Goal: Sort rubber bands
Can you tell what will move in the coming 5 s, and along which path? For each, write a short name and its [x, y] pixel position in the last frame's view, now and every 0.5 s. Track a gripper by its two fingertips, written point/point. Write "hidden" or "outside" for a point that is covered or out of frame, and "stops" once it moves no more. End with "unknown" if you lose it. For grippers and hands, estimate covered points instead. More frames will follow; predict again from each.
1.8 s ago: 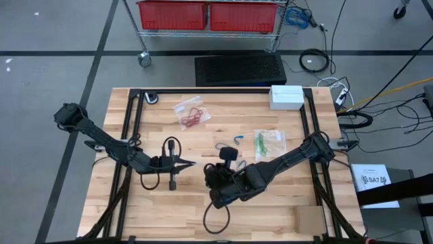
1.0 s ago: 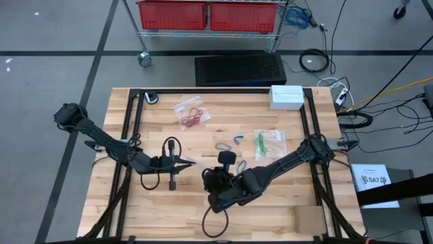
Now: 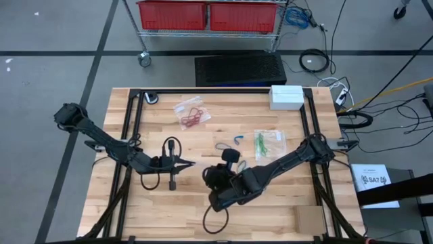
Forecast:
robot's right gripper: [212, 164]/[212, 164] [208, 168]/[208, 168] [202, 165]/[203, 162] [206, 164]/[207, 164] [203, 165]/[203, 165] [203, 168]/[203, 168] [195, 166]/[197, 159] [197, 165]/[197, 164] [192, 161]/[192, 160] [190, 172]/[194, 163] [204, 177]/[207, 167]

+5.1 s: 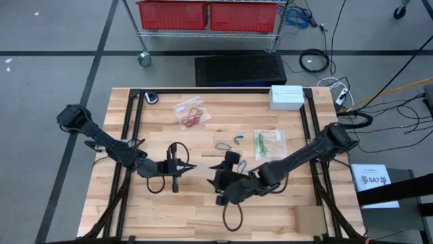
clear zip bag: [209, 171] [203, 174] [202, 174] [202, 174] [203, 165] [204, 160] [203, 159] [204, 160] [205, 162] [204, 164] [203, 165]
folded blue rubber band: [238, 140] [238, 140] hidden hidden [214, 154] [208, 157] [204, 157] [203, 159] [204, 161] [205, 164] [205, 167]
robot's left gripper: [196, 166]/[196, 166] [190, 169]/[190, 169] [189, 169]/[189, 169] [189, 170]/[189, 170] [189, 161]/[189, 161] [190, 156]/[190, 156] [191, 155]/[191, 155] [191, 157]/[191, 157] [191, 158]/[191, 158] stops
robot's right gripper: [207, 177]/[210, 167] [235, 152]/[239, 145] [237, 138]/[244, 131] [236, 146]/[237, 145] [218, 153]/[218, 153] [208, 155]/[208, 155] [205, 156]/[205, 156] [201, 159]/[203, 153] [217, 160]/[219, 152] [222, 170]/[226, 162] [217, 166]/[217, 166]

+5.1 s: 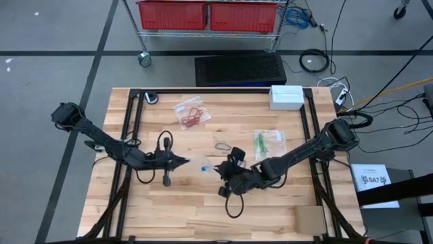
blue rubber band: [223, 146] [223, 146] [223, 146] [223, 146] [223, 146] [223, 146] [223, 147] [215, 151] [203, 157] [192, 166] [191, 164]
robot's left gripper: [190, 160]/[190, 160] [191, 163]/[191, 163] [192, 162]/[192, 162] [186, 162]/[186, 162] [180, 163]/[180, 163] stops
robot's right gripper: [214, 167]/[214, 166] [209, 163]/[209, 163] [214, 167]/[214, 165] [223, 166]/[226, 156] [229, 153]/[232, 144] [227, 150]/[229, 141] [225, 150]/[226, 148] [224, 153]/[224, 153] [212, 150]/[212, 150] [199, 163]/[199, 163] [195, 161]/[195, 161]

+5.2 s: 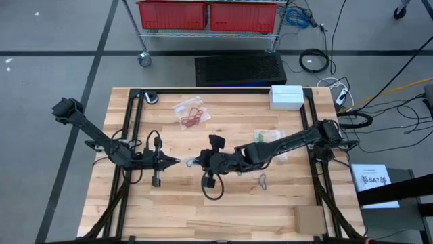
blue rubber band: [242, 167] [242, 167] [242, 167] [242, 167] [240, 172] [239, 175] [238, 176] [238, 177] [216, 189] [193, 174] [190, 166]
robot's right gripper: [196, 161]/[196, 159] [197, 168]/[198, 160] [237, 167]/[239, 158] [244, 156]/[245, 152] [246, 168]/[246, 168] [247, 176]/[248, 171] [244, 180]/[247, 170] [244, 178]/[245, 178] [222, 187]/[222, 187] [198, 171]/[198, 171] [199, 165]/[199, 164]

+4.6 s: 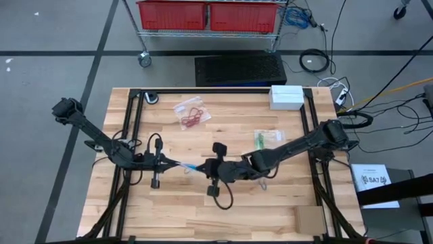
blue rubber band: [262, 182] [262, 182] [262, 182] hidden hidden hidden hidden [201, 169] [193, 164] stops
robot's right gripper: [197, 168]/[197, 168] [199, 166]/[200, 164] [199, 170]/[201, 161] [242, 179]/[247, 170] [260, 186]/[268, 179] [256, 183]/[258, 181] [230, 186]/[230, 186] [203, 171]/[203, 171] [196, 169]/[196, 169] [194, 170]/[196, 162] [199, 175]/[200, 164]

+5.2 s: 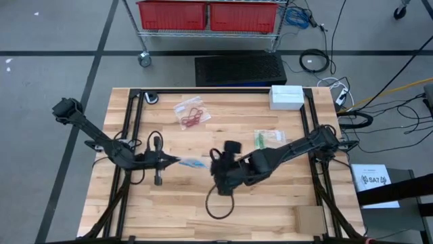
clear zip bag: [196, 163] [191, 142] [194, 152] [201, 163] [202, 164] [202, 165] [202, 165] [201, 166] [200, 169] [209, 171] [212, 173]
folded blue rubber band: [198, 164] [192, 142] [196, 148] [201, 153] [200, 154] [200, 154] [200, 153] [199, 157] [196, 176] [204, 174] [209, 174]
blue rubber band: [193, 163] [189, 142] [191, 148] [196, 155] [195, 155] [195, 155] [195, 155] [194, 158] [193, 172] [201, 170] [206, 170]
blue rubber band: [192, 163] [188, 142] [189, 149] [195, 156] [194, 156] [194, 156] [194, 156] [193, 159] [192, 171] [201, 168] [205, 169]
blue rubber band: [194, 163] [189, 142] [191, 150] [196, 157] [195, 157] [194, 157] [194, 157] [193, 160] [192, 168] [200, 166] [204, 167]
robot's left gripper: [181, 160]/[181, 160] [178, 144]/[178, 144] [189, 157]/[189, 157] [203, 171]/[203, 175] [205, 163]/[206, 170] [197, 161]/[197, 161] [193, 167]/[193, 167] [193, 164]/[193, 168] [193, 163]/[193, 167] [194, 159]/[194, 163] [198, 160]/[197, 167]
robot's right gripper: [214, 171]/[216, 161] [240, 171]/[243, 163] [246, 172]/[250, 166] [243, 172]/[247, 168] [227, 173]/[228, 171] [217, 168]/[218, 167] [217, 168]/[218, 167] [211, 163]/[218, 160] [212, 159]/[212, 159] [214, 160]/[214, 160] [215, 169]/[215, 169]

